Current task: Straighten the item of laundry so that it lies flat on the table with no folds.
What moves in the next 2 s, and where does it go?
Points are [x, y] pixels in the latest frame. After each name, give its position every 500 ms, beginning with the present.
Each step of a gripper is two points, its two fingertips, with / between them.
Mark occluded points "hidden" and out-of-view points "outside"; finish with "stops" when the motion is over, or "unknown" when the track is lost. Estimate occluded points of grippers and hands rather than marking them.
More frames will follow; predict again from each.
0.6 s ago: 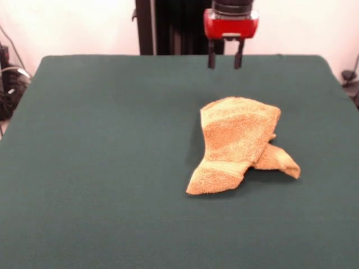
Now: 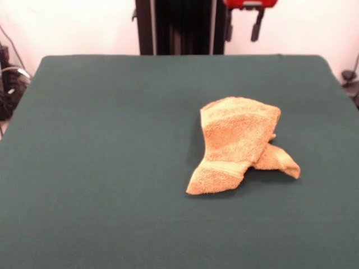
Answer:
red robot gripper: [228, 41]/[254, 41] [229, 39]/[257, 40] [232, 56]/[263, 57] [235, 70]/[268, 71] [224, 90]/[258, 91]

